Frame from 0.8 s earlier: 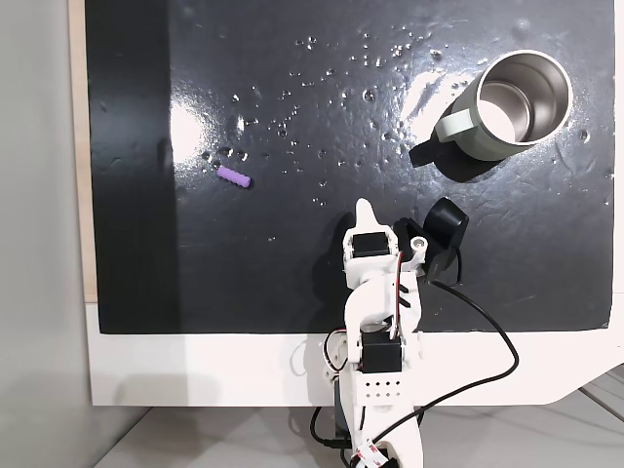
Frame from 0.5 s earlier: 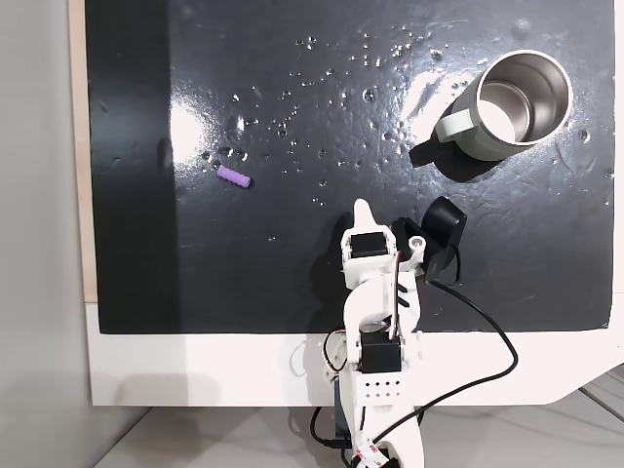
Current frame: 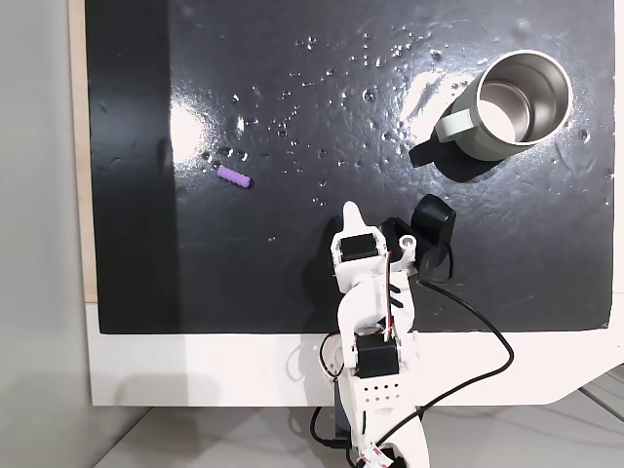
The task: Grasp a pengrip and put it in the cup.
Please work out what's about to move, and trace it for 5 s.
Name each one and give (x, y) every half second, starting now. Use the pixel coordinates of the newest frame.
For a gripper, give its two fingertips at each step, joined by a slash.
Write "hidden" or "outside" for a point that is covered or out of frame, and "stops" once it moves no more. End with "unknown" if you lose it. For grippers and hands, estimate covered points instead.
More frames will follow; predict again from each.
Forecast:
purple pengrip: (234, 176) (234, 176) hidden hidden hidden hidden hidden hidden hidden (525, 96) (521, 88)
gripper: (359, 203)/(359, 203) (340, 207)/(340, 207) (304, 189)/(304, 189) (279, 177)/(279, 177) (236, 195)/(248, 153) (237, 192)/(248, 155) (241, 187)/(242, 186) (293, 161)/(293, 160) (411, 131)/(411, 129) (525, 93)/(525, 91) (537, 90)/(541, 72)

